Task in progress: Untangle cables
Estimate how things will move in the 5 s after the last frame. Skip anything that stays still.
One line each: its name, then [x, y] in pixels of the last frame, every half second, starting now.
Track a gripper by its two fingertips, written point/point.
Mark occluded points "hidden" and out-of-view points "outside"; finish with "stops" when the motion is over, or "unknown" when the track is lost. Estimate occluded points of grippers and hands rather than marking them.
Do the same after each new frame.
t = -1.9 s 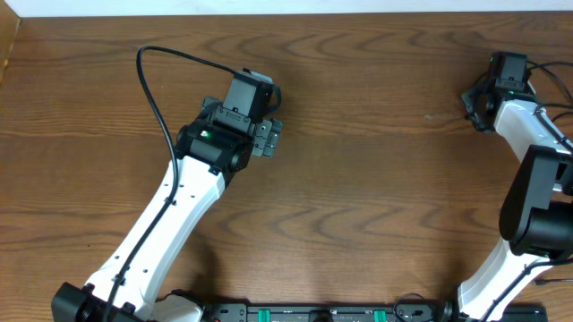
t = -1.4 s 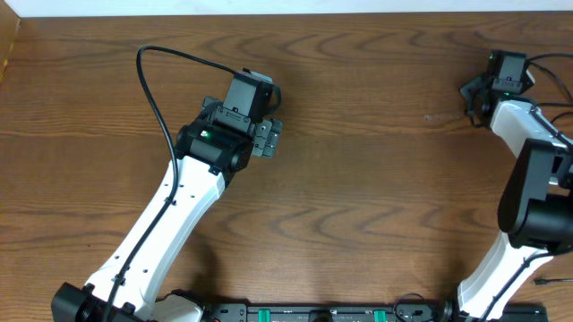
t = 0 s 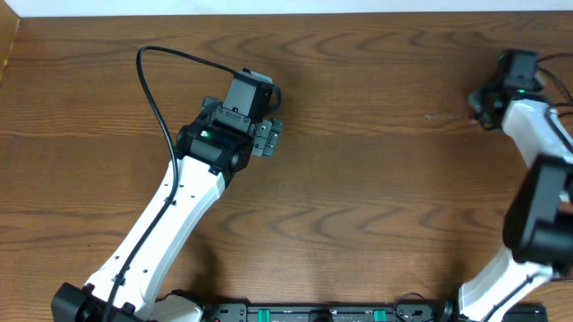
black cable: [519, 80] [519, 80] [519, 80] [519, 80] [519, 80] [519, 80] [519, 80] [519, 80] [535, 86] [528, 100] hidden
robot's right gripper: [491, 103]/[491, 103] [528, 82]/[550, 106] [498, 77]/[517, 99] [511, 42]/[533, 76] [542, 53]/[560, 88] [540, 69]/[540, 70] [527, 58]/[537, 76] [527, 56]/[540, 77] [522, 67]/[522, 67] outside outside

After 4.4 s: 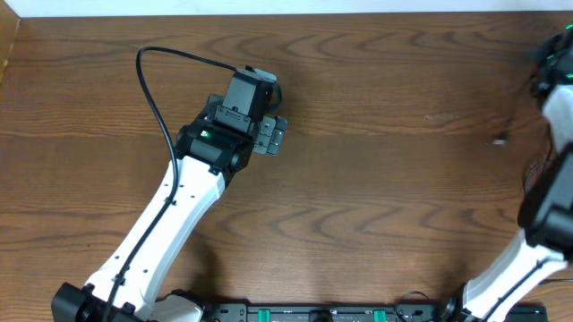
black cable: [528, 100] hidden hidden [531, 188] stops
robot's left gripper: [227, 108]/[271, 125] [227, 108]/[271, 125] [227, 108]/[271, 125] [226, 109]/[271, 126] [222, 101]/[268, 116] [118, 127]/[185, 121] [6, 233]/[79, 200] outside/[17, 292] outside/[20, 300] stops
robot's right gripper: [567, 49]/[567, 49] outside outside outside outside outside outside [484, 269]/[561, 279] [466, 257]/[538, 258] [442, 220]/[502, 211] [435, 217]/[490, 206]

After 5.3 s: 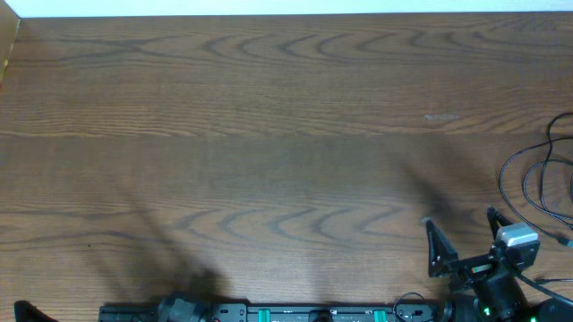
robot's left gripper: outside/[22, 300] outside/[22, 300] outside/[22, 300] outside/[22, 300] outside/[22, 300] outside/[22, 300] outside/[22, 300] outside/[61, 288] [101, 214]/[149, 196] [155, 171]/[201, 168] [158, 182]/[201, 175]
robot's right gripper: [431, 220]/[485, 208] [466, 194]/[532, 191] [441, 175]/[503, 159] [423, 179]/[480, 163] [409, 186]/[455, 175] stops

